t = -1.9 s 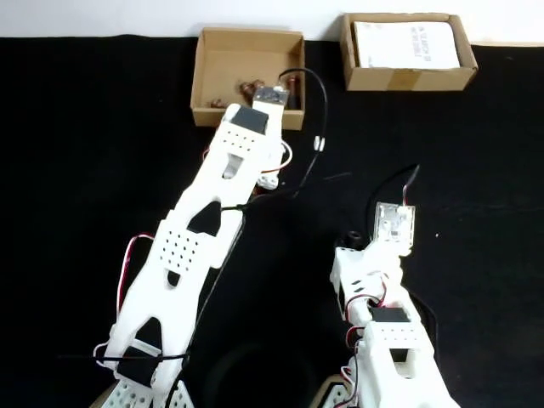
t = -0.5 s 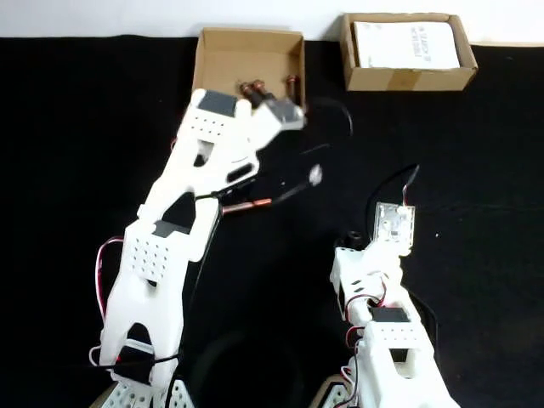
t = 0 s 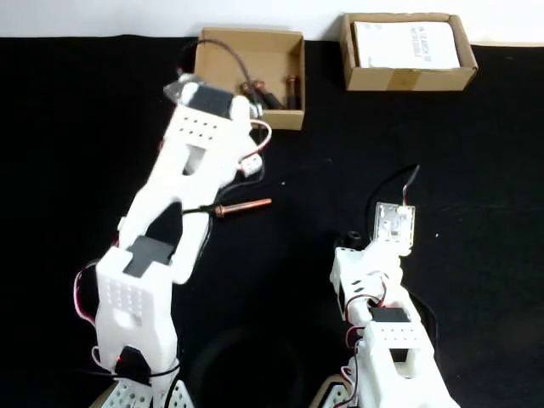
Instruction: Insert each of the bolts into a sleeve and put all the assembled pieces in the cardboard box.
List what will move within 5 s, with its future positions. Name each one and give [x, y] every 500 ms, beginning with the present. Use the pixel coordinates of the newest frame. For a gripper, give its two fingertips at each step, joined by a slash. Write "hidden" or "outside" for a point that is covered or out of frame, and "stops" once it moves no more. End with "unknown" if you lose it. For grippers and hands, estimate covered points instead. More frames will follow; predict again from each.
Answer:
copper bolt: [243, 207] [243, 207] [243, 200] [242, 196] hidden hidden hidden hidden hidden [186, 147] [238, 157]
black sleeve: [353, 241] [353, 241] [353, 241] [353, 241] [353, 241] [353, 241] [351, 241] [342, 238] [309, 227] [278, 218] hidden
left gripper: [209, 192]/[224, 177] [218, 210]/[230, 192] [217, 204]/[226, 189] [215, 197]/[222, 186] [207, 186]/[217, 183] [201, 181]/[211, 183] [201, 170]/[211, 172] [198, 157]/[209, 160] [174, 153]/[193, 156] [173, 138]/[199, 142] [225, 147]/[249, 155]
right gripper: [343, 240]/[362, 240] [343, 240]/[362, 240] [343, 240]/[362, 240] [343, 240]/[362, 240] [343, 240]/[362, 240] [343, 240]/[362, 240] [340, 239]/[360, 239] [330, 237]/[351, 235] [295, 226]/[318, 221] [262, 216]/[287, 208] [256, 219]/[280, 210]

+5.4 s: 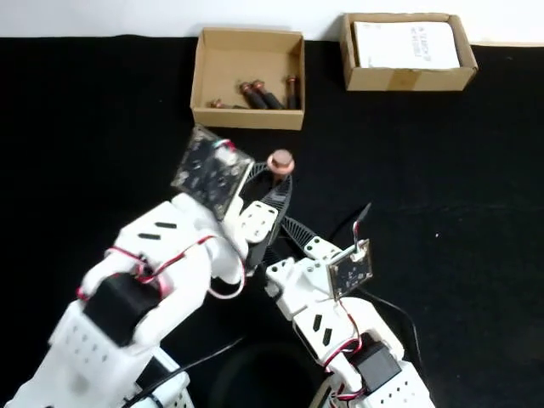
copper bolt: [280, 173] [271, 168] [265, 182] [264, 210] [283, 212] [298, 168] [292, 88] [286, 76] [286, 88] [286, 89] [288, 93]
black sleeve: hidden hidden hidden [266, 227] [282, 215] [296, 171] [292, 91] [285, 79] [285, 88] [286, 90] [287, 95]
left gripper: [268, 164]/[290, 174] [261, 164]/[281, 171] [257, 179]/[276, 186] [248, 200]/[277, 217] [201, 184]/[238, 199] [155, 161]/[193, 169] [148, 168]/[184, 178] [150, 177]/[178, 185] [153, 191]/[167, 196] [159, 192]/[171, 196] [159, 192]/[171, 196]
right gripper: [255, 224]/[279, 215] [253, 222]/[276, 213] [252, 222]/[275, 214] [253, 223]/[276, 215] [269, 208]/[294, 201] [282, 161]/[309, 157] [279, 82]/[303, 78] [273, 69]/[297, 67] [274, 80]/[297, 79] [275, 80]/[298, 79] [276, 75]/[308, 73]

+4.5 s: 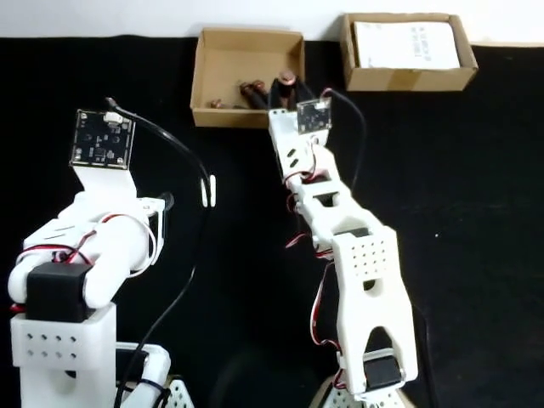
copper bolt: [286, 89] [288, 93] [290, 97] hidden [290, 102] stops
black sleeve: [286, 90] [287, 95] [289, 100] hidden [289, 105] stops
left gripper: [159, 192]/[171, 196] [159, 192]/[171, 196] [159, 192]/[171, 196] [161, 203]/[173, 207] [158, 240]/[169, 243] [160, 271]/[170, 275] [159, 293]/[169, 297] [158, 302]/[167, 306] stops
right gripper: [275, 80]/[298, 79] [276, 75]/[308, 73] [277, 71]/[319, 66] [289, 68]/[331, 58] [316, 155]/[331, 151] [343, 213]/[351, 211] [346, 252]/[353, 250] [345, 279]/[352, 278] [344, 294]/[352, 293] stops

